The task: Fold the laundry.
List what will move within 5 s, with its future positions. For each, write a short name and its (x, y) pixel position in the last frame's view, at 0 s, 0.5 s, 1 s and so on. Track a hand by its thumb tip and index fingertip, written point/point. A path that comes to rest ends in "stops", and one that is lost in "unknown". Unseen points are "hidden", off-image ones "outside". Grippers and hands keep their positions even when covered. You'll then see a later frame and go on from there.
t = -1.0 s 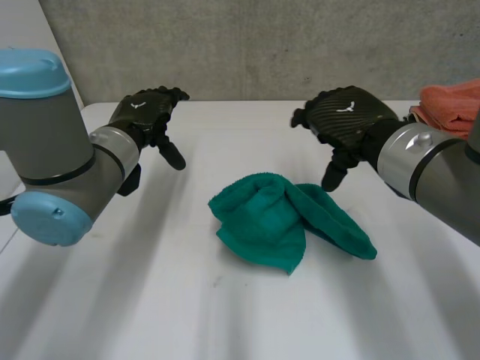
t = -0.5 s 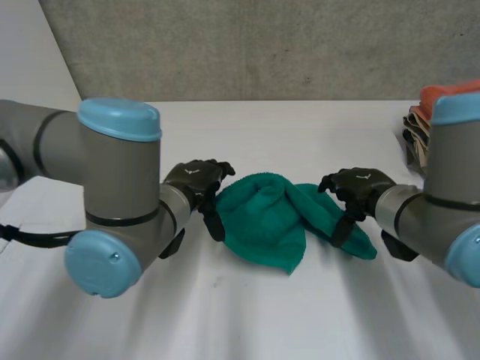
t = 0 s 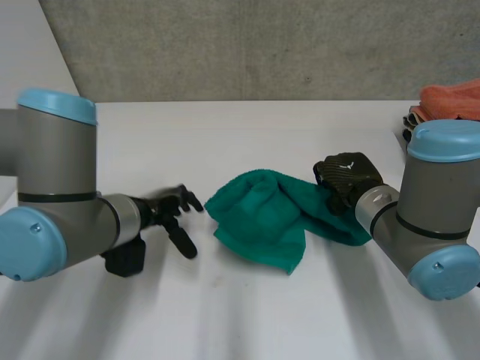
green towel: (280, 215) (301, 211) (281, 141) (263, 177) (252, 188) (260, 193) (273, 196) (286, 200) (255, 204) (238, 205) (238, 205)
left robot hand: (192, 255)/(201, 210) (259, 236)/(259, 204) (130, 119)/(136, 103) (117, 137)/(121, 117) (105, 180)/(111, 163) (103, 187)/(110, 160) (103, 186)/(111, 145) (103, 185)/(112, 130) (112, 180)/(122, 119) (126, 184)/(138, 126) (143, 197)/(155, 145)
right robot hand: (335, 211)/(320, 187) (341, 203)/(325, 179) (385, 94)/(373, 66) (360, 147)/(348, 130) (362, 195)/(350, 175) (378, 189)/(366, 170) (397, 170)/(385, 151) (416, 151)/(404, 133) (307, 182)/(271, 141) (267, 207)/(230, 163) (296, 221)/(275, 189)

